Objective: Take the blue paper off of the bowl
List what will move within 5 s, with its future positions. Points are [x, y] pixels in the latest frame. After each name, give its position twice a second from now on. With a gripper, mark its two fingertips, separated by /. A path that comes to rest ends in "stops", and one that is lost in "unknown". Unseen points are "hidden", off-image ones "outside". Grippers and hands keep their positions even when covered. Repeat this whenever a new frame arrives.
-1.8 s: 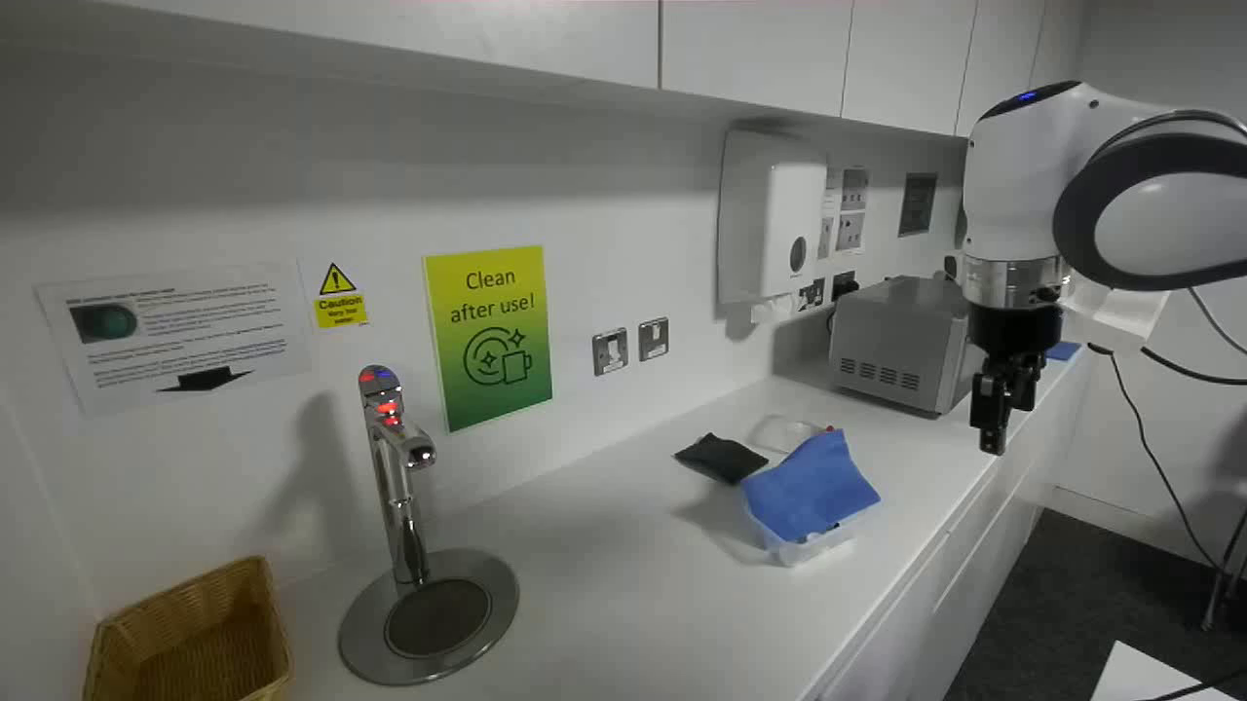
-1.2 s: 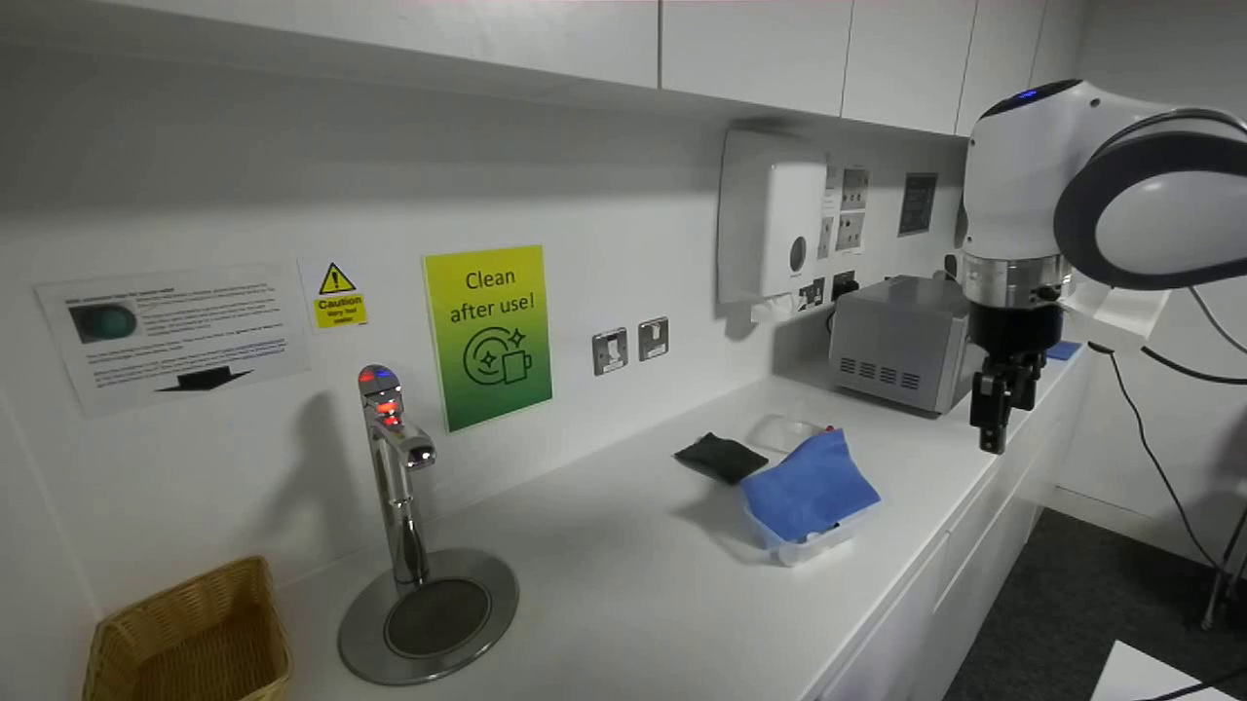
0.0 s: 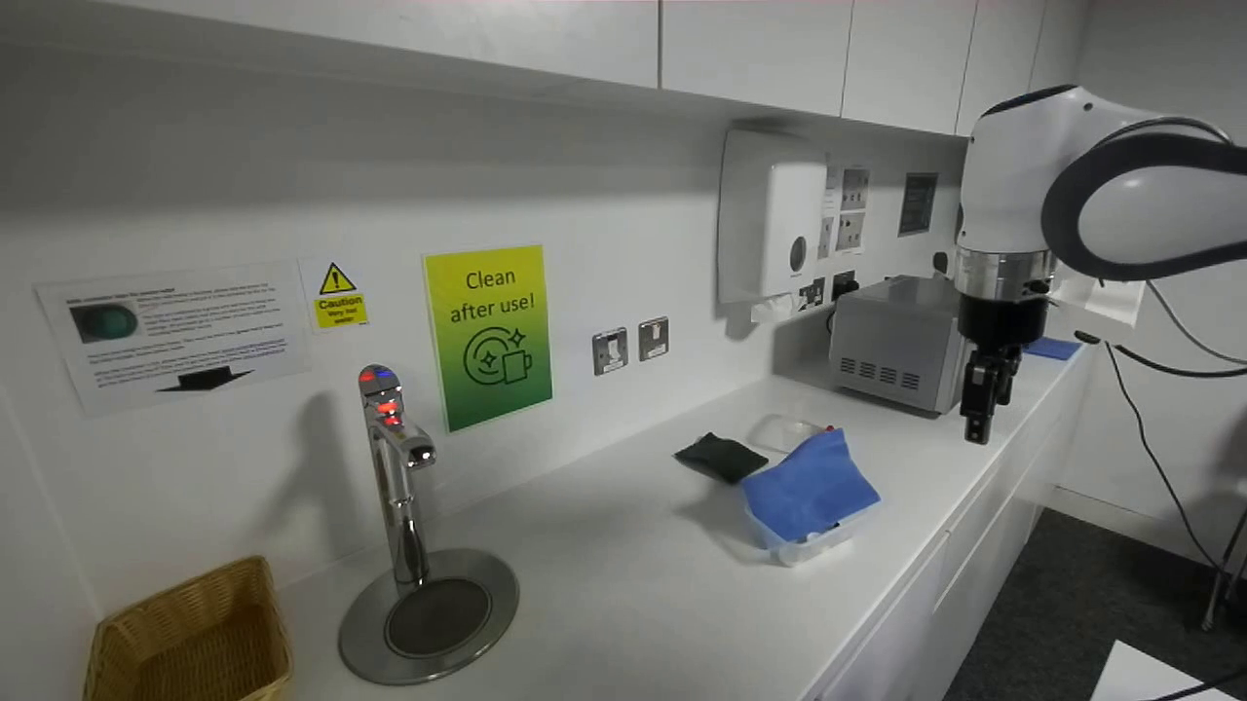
gripper: [995, 402]/[975, 439] [973, 372]/[930, 388] [952, 353]/[895, 358] [961, 330]/[899, 327] [960, 332]/[898, 329] [953, 373]/[893, 365] [940, 399]/[883, 393] [922, 396]/[867, 399] [920, 397]/[866, 400] [915, 410]/[862, 416] [897, 422]/[846, 433]

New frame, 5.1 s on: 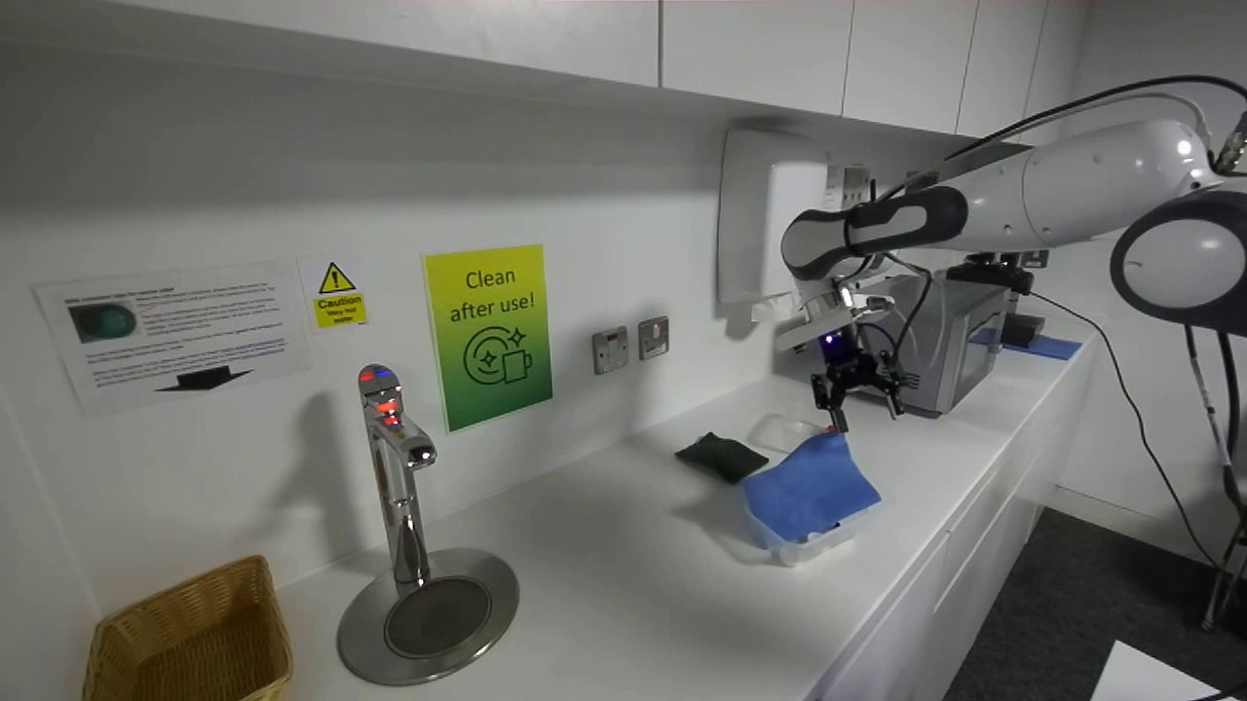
blue paper sheet: [811, 489] [811, 489] [811, 489] [811, 489] [811, 489] [811, 489] [807, 487] [799, 484] [790, 480] [772, 482] [751, 503]
gripper: [897, 421]/[847, 433] [905, 410]/[855, 423] [897, 408]/[848, 419] [872, 428]/[826, 436] [857, 435]/[811, 440] [843, 457]/[796, 463] [833, 478]/[809, 481] [819, 474]/[817, 475] [800, 464]/[798, 464] [773, 457]/[771, 458] [749, 475]/[746, 475]

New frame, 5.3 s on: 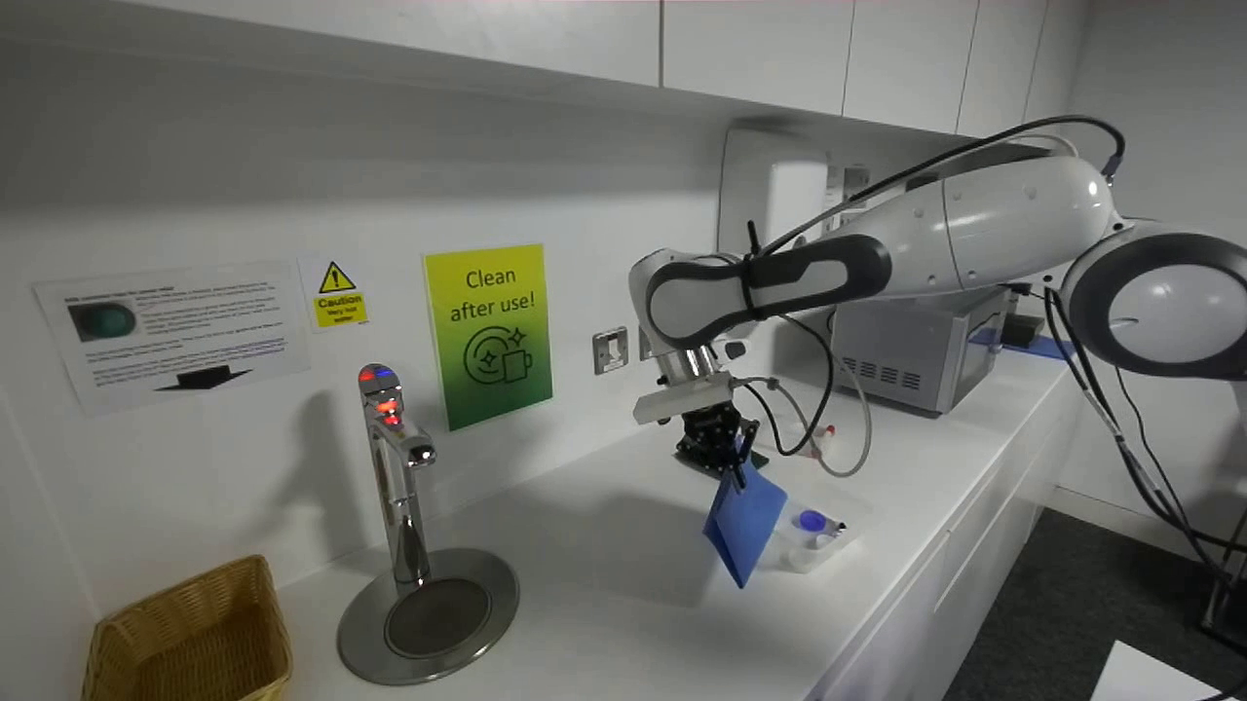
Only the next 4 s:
blue paper sheet: [742, 522] [746, 532] [750, 536] [749, 557] [742, 576] stops
gripper: [740, 492]/[738, 492] [735, 506]/[733, 507] [730, 509]/[728, 510] [721, 540]/[720, 542] [738, 535]/[712, 553] [774, 497]/[721, 516] [827, 469]/[766, 485] [876, 471]/[809, 487] [902, 451]/[834, 466]

